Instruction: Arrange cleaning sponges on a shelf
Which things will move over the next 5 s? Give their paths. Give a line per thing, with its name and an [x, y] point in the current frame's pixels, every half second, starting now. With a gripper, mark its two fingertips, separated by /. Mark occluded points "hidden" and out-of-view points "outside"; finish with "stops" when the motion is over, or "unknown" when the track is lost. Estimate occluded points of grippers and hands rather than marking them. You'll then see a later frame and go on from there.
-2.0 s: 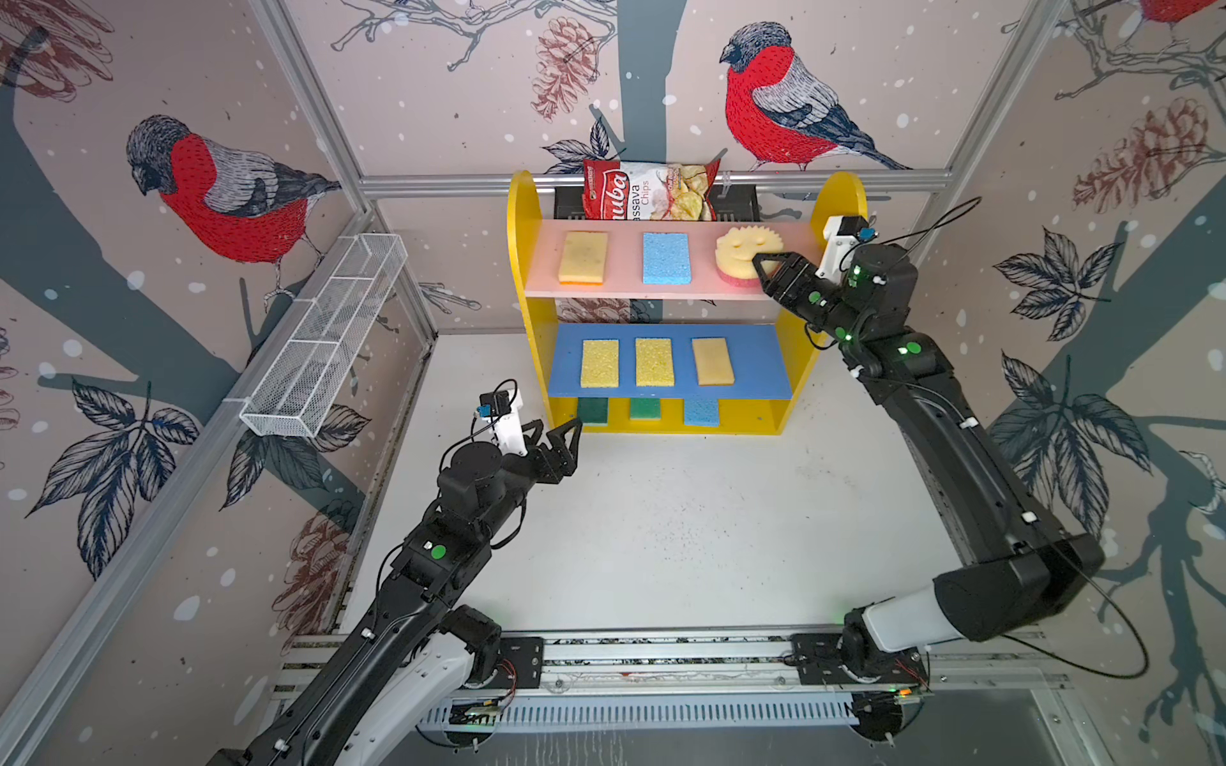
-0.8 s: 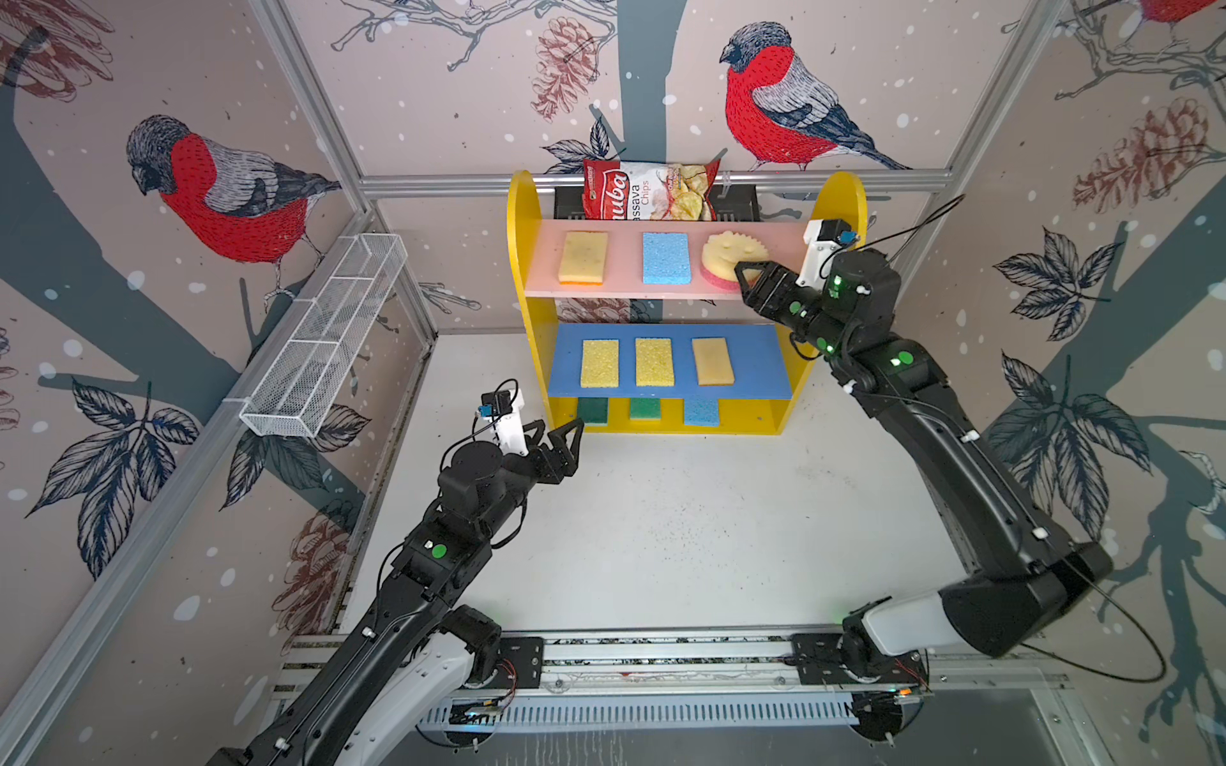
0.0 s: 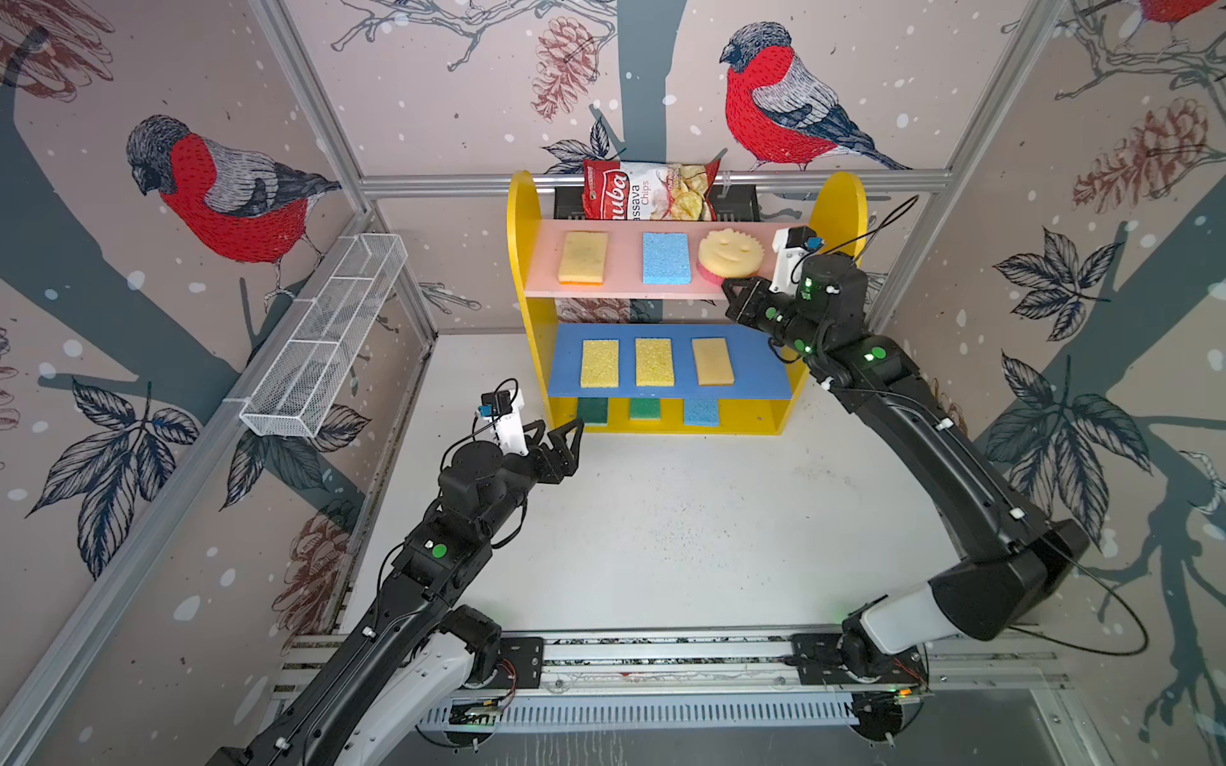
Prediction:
robot's right gripper: [723, 283]/[724, 283] [708, 266]/[708, 266] [701, 271]/[701, 271] [740, 265]/[742, 266] [754, 239]/[777, 249] [763, 238]/[792, 253] [764, 244]/[769, 247] [773, 243]/[776, 245] [770, 253]/[777, 257] [765, 249]/[783, 260] [767, 239]/[788, 252]

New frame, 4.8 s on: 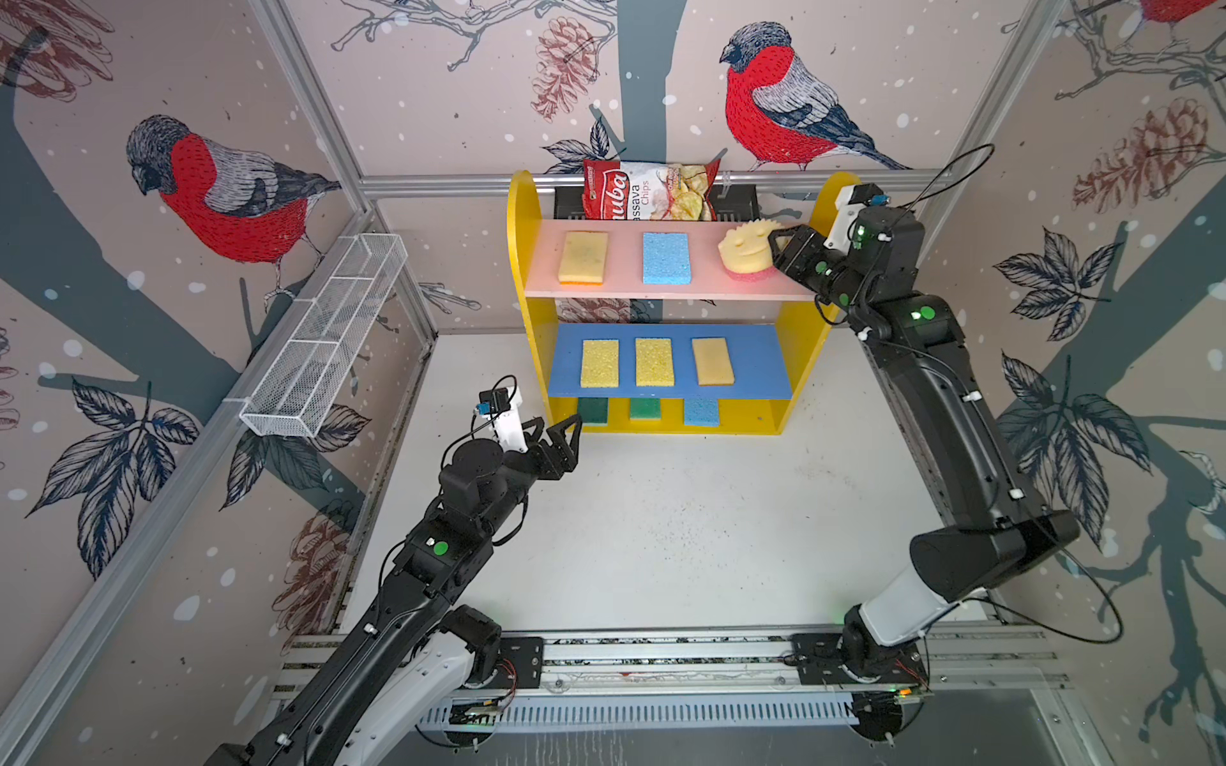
robot's left gripper: [544, 419]/[580, 417] [543, 419]/[579, 417] [544, 419]/[580, 417] [543, 418]/[579, 416] [543, 418]/[579, 416] [544, 419]/[579, 417] [543, 419]/[578, 417] [543, 417]/[578, 415] [505, 418]/[553, 409] [478, 440]/[526, 424] [471, 442]/[524, 427]
robot's right gripper: [770, 235]/[790, 247] [761, 246]/[785, 260] [769, 236]/[793, 252] [770, 233]/[798, 251] [761, 257]/[768, 261] [759, 275]/[760, 275] [759, 270]/[759, 270] [771, 265]/[774, 266] [797, 306]/[842, 325] [840, 373]/[890, 400] [849, 408]/[896, 434]

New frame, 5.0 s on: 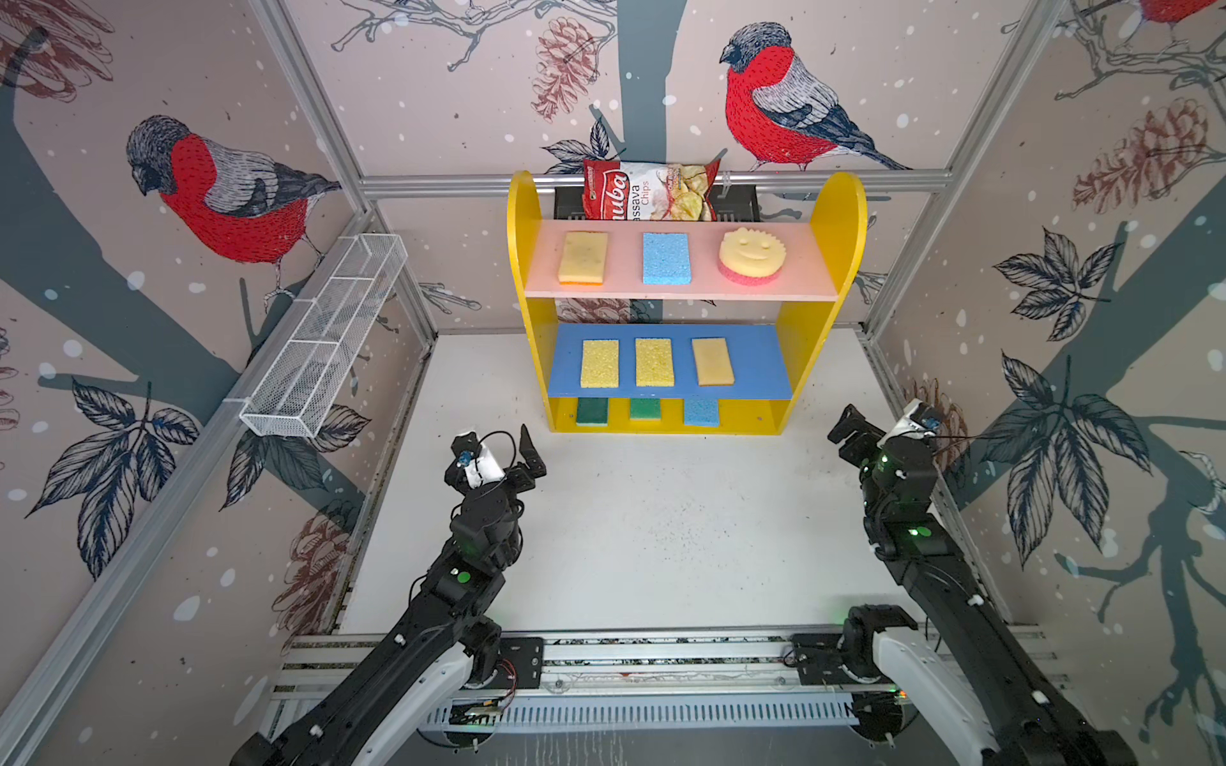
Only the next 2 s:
robot's right gripper: [849, 408]/[896, 434] [838, 425]/[885, 449] [830, 429]/[877, 450] [826, 435]/[874, 453] [826, 421]/[874, 438]

